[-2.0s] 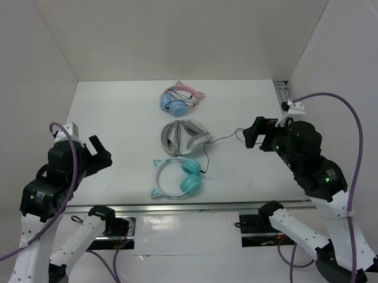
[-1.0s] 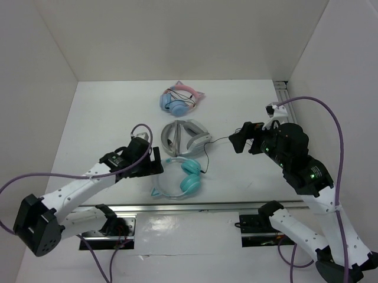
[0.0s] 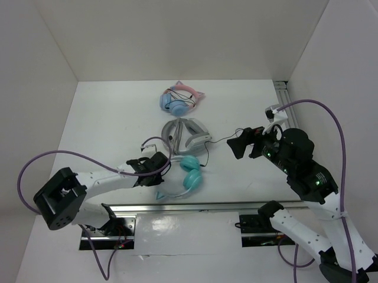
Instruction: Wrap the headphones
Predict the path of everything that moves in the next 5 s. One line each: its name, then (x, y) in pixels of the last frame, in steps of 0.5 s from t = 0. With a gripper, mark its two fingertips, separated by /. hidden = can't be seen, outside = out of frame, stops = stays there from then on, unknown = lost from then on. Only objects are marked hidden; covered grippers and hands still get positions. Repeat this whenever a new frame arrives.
teal cat-ear headphones: (178, 176) (174, 188) (154, 146) (148, 134) (145, 132) (143, 128) (143, 122) (145, 113) (146, 116) (145, 124) (151, 136)
black headphone cable: (226, 141) (229, 153) (219, 147) (213, 156) (214, 156) (214, 155) (204, 157) (185, 163) (179, 168) (174, 165) (179, 166)
robot's left gripper: (157, 181)/(157, 181) (149, 190)/(149, 190) (122, 144)/(122, 144) (120, 136)/(120, 136) (120, 135)/(120, 135) (116, 131)/(116, 131) (119, 130)/(119, 130) (117, 124)/(117, 124) (121, 128)/(121, 128) (119, 135)/(119, 135) (126, 147)/(126, 147)
robot's right gripper: (227, 140)/(247, 134) (227, 139)/(246, 133) (215, 145)/(228, 134) (193, 142)/(204, 131) (181, 147)/(187, 138) (185, 151)/(188, 147) (181, 153)/(181, 153) (166, 170)/(166, 170) (159, 179)/(159, 179) (150, 172)/(150, 172) (154, 154)/(154, 154)

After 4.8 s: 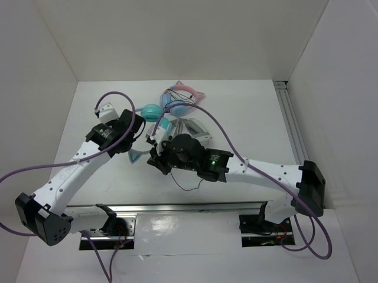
teal cat-ear headphones: (148, 130) (156, 147) (164, 158) (173, 161) (172, 170) (171, 177) (170, 170) (175, 153) (175, 132) (171, 124) (167, 129)
black headphone cable: (174, 164) (186, 169) (194, 169) (197, 168) (194, 161) (189, 156) (183, 157) (179, 160) (176, 151) (170, 145) (166, 147)
robot's left gripper: (122, 141)/(122, 141) (136, 154)/(136, 154) (138, 160)/(138, 160) (151, 160)/(151, 160) (147, 164)/(147, 164) (148, 170)/(148, 170) (146, 159)/(146, 159) (148, 143)/(148, 143) (148, 134)/(148, 134) (145, 128)/(145, 128) (138, 133)/(138, 133)
robot's right gripper: (148, 161)/(148, 161) (166, 148)/(166, 148) (176, 148)/(176, 148) (180, 140)/(180, 140) (187, 123)/(188, 122) (185, 113)/(185, 113) (183, 123)/(183, 123) (169, 140)/(169, 140) (166, 158)/(167, 157) (163, 175)/(163, 175) (162, 181)/(162, 181)

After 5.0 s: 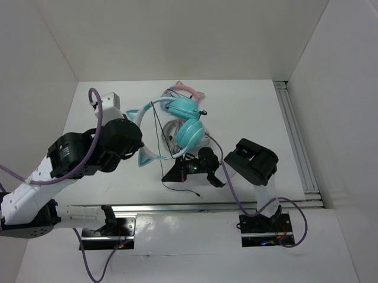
teal cat-ear headphones: (168, 130) (144, 123) (145, 132) (149, 137) (162, 153) (167, 157) (173, 166) (175, 170) (175, 159) (178, 155) (177, 154)
black headphone cable: (167, 147) (146, 143) (147, 146) (151, 149) (165, 158) (171, 163) (175, 169) (174, 171) (174, 161) (177, 154) (176, 153)
robot's left gripper: (139, 133)/(139, 133) (115, 133)/(115, 133) (116, 140)/(116, 140) (119, 143)/(119, 143) (136, 149)/(136, 149) (143, 154)/(143, 154) (154, 157)/(154, 157) (159, 163)/(159, 163) (151, 156)/(151, 156) (154, 150)/(154, 150) (152, 150)/(152, 150)
robot's right gripper: (162, 180)/(162, 180) (162, 182)/(162, 182) (163, 178)/(163, 178) (164, 171)/(164, 171) (167, 156)/(167, 156) (176, 143)/(176, 143) (184, 142)/(184, 142) (186, 147)/(186, 147) (191, 140)/(191, 140) (190, 131)/(190, 131) (186, 129)/(186, 129)

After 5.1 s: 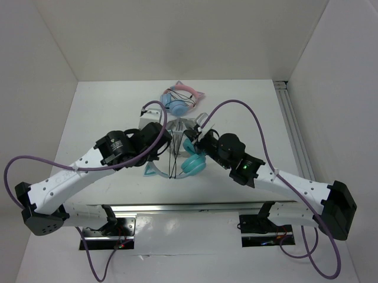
teal cat-ear headphones: (177, 154) (182, 168) (178, 173) (177, 160) (180, 140) (183, 132) (189, 132) (191, 130) (186, 141) (180, 159) (185, 167)
black headphone cable: (175, 153) (178, 166) (173, 170) (170, 159) (171, 140) (174, 132) (179, 132) (181, 131) (179, 137) (177, 153) (182, 159)
robot's left gripper: (151, 150)/(151, 150) (163, 155)/(163, 155) (154, 162)/(154, 162) (151, 149)/(151, 149) (152, 131)/(152, 131) (157, 124)/(157, 124) (164, 126)/(164, 126) (165, 125)/(165, 125) (162, 131)/(162, 131) (154, 148)/(154, 148) (164, 155)/(164, 155)
robot's right gripper: (185, 130)/(185, 130) (185, 134)/(187, 132) (187, 131)/(193, 124) (205, 120)/(212, 113) (196, 132)/(198, 124) (185, 135)/(186, 128) (176, 131)/(180, 122) (175, 125)/(175, 125) (184, 125)/(184, 125) (197, 113)/(197, 113) (196, 109)/(196, 109)

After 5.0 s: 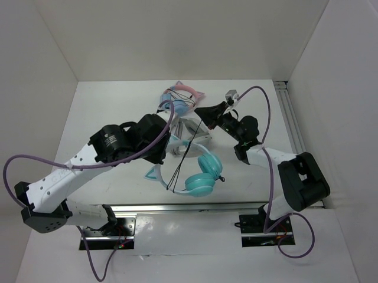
teal cat-ear headphones: (185, 168) (185, 157) (171, 146) (173, 142) (174, 139) (175, 136) (169, 129) (164, 130) (156, 119) (153, 121) (150, 126)
black headphone cable: (182, 159) (178, 157) (167, 146) (168, 142) (168, 139) (168, 135) (162, 129) (159, 130) (150, 118) (147, 123) (146, 128)
robot's left gripper: (164, 155)/(164, 155) (161, 147)/(161, 147) (145, 140)/(145, 140) (149, 137)/(149, 137) (149, 132)/(149, 132) (148, 126)/(148, 126) (142, 123)/(142, 123) (137, 126)/(137, 126) (127, 117)/(127, 117) (123, 121)/(123, 121) (127, 130)/(127, 130)
robot's right gripper: (196, 109)/(196, 109) (184, 125)/(184, 125) (170, 147)/(170, 146) (166, 161)/(166, 160) (163, 166)/(164, 163) (163, 168)/(163, 165) (187, 171)/(189, 164) (202, 163)/(206, 156) (197, 167)/(202, 160) stops

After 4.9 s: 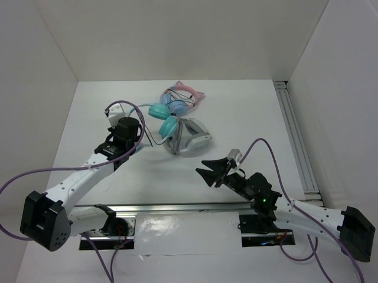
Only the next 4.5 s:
teal cat-ear headphones: (150, 125) (152, 131) (147, 126) (145, 122) (142, 122) (142, 120) stops
black headphone cable: (145, 127) (148, 132) (144, 128) (142, 124) (139, 123) (139, 120) (139, 117) stops
robot's left gripper: (127, 130)/(127, 130) (129, 136)/(129, 136) (129, 135)/(129, 135) (128, 132)/(128, 132) (123, 136)/(123, 136) (125, 132)/(125, 132) (123, 129)/(129, 122) (110, 126)/(123, 112) (104, 147)/(121, 138) (88, 172)/(105, 166)
robot's right gripper: (196, 168)/(201, 161) (194, 170)/(199, 163) (190, 174)/(195, 167) (188, 176)/(192, 169) (186, 179)/(190, 172) (185, 179)/(189, 171) (185, 180)/(188, 173) (179, 175)/(190, 159) (206, 150)/(225, 142) (230, 152)/(249, 145)

